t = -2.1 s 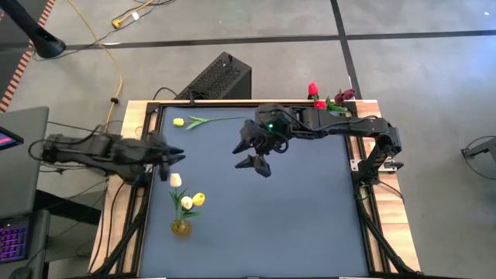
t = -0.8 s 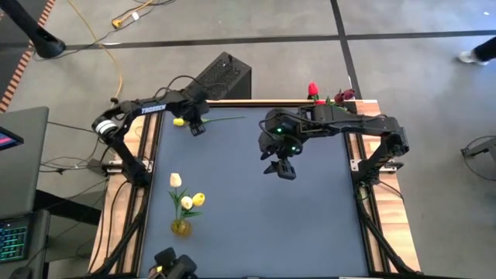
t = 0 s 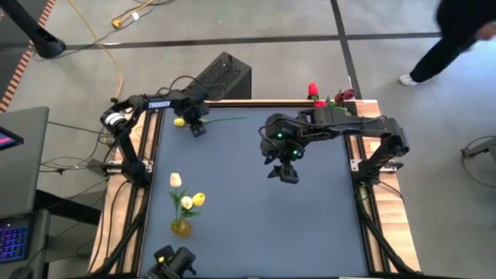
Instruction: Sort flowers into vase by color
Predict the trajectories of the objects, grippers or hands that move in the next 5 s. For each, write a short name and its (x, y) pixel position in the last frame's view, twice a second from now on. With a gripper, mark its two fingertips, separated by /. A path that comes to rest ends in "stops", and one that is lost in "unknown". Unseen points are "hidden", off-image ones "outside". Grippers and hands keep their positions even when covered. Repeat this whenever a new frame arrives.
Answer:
yellow tulip with green stem: (204, 120) (201, 122) (198, 125) (195, 127) (194, 131) (193, 135) (193, 138) (194, 143) (199, 152) (193, 125) (188, 89)
robot's left gripper: (193, 123)/(197, 128) (195, 127)/(195, 127) (196, 119)/(196, 119) (189, 138)/(189, 138) (187, 145)/(187, 145) (185, 147)/(185, 147) (184, 150)/(184, 150) (184, 149)/(185, 150) (180, 124)/(184, 134) (153, 99)/(158, 110) (174, 104)/(175, 113)
robot's right gripper: (269, 178)/(266, 165) (270, 182)/(268, 168) (267, 175)/(266, 161) (231, 162)/(225, 147) (212, 129)/(208, 119) (206, 127)/(202, 119) (210, 123)/(206, 117) (206, 128)/(206, 128) (219, 146)/(218, 146) (216, 138)/(216, 137) (198, 112)/(198, 112)

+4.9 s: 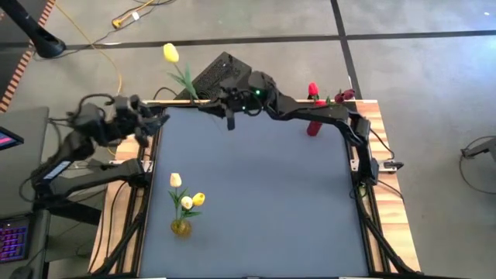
yellow tulip with green stem: (189, 87) (186, 98) (186, 98) (186, 98) (168, 103) (150, 107) (144, 127) (157, 170) (157, 187) (159, 193) (157, 196)
robot's left gripper: (166, 106)/(168, 114) (200, 112)/(199, 121) (200, 107)/(200, 117) (202, 110)/(202, 115) (202, 114)/(202, 114) (187, 119)/(187, 119) (156, 149)/(156, 149) (162, 190)/(162, 190) (164, 203)/(164, 203) (165, 209)/(165, 209) (165, 211)/(165, 211)
robot's right gripper: (199, 109)/(199, 108) (196, 119)/(195, 119) (196, 119)/(196, 119) (196, 120)/(196, 119) (201, 129)/(199, 126) (211, 136)/(204, 130) (210, 142)/(205, 136) (208, 155)/(203, 148) (209, 156)/(204, 150) stops

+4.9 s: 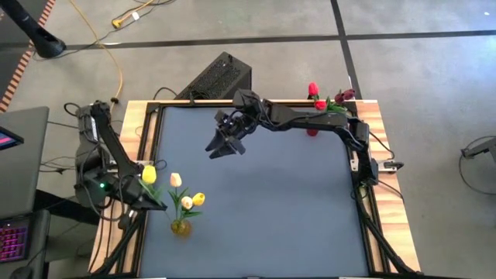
yellow tulip with green stem: (157, 195) (157, 202) (159, 210) (162, 216) (172, 215) (179, 211) stops
robot's left gripper: (167, 209)/(167, 209) (166, 212)/(166, 212) (167, 219)/(167, 219) (168, 222)/(168, 222) (169, 222)/(168, 225) (163, 227)/(159, 234) (154, 213)/(150, 218) (157, 150)/(154, 155) (166, 159)/(165, 164) (179, 147)/(178, 152) (174, 131)/(174, 136)
robot's right gripper: (210, 157)/(207, 151) (210, 158)/(207, 152) (210, 158)/(207, 152) (210, 160)/(207, 154) (210, 160)/(207, 154) (211, 159)/(208, 153) (212, 153)/(208, 147) (213, 147)/(209, 140) (238, 139)/(238, 127) (241, 137)/(241, 125) (254, 138)/(255, 126)

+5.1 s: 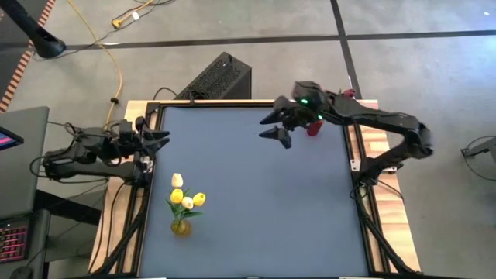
robot's left gripper: (171, 133)/(171, 138) (158, 130)/(159, 135) (171, 142)/(172, 146) (185, 148)/(185, 152) (186, 141)/(187, 145) (181, 134)/(183, 137) (182, 138)/(185, 141) (184, 141)/(187, 145) (191, 148)/(192, 153) stops
robot's right gripper: (258, 137)/(259, 125) (278, 143)/(279, 132) (293, 150)/(296, 140) (298, 152)/(298, 148) (307, 155)/(307, 155) (312, 151)/(312, 151) (309, 154)/(309, 154) (308, 157)/(308, 157) stops

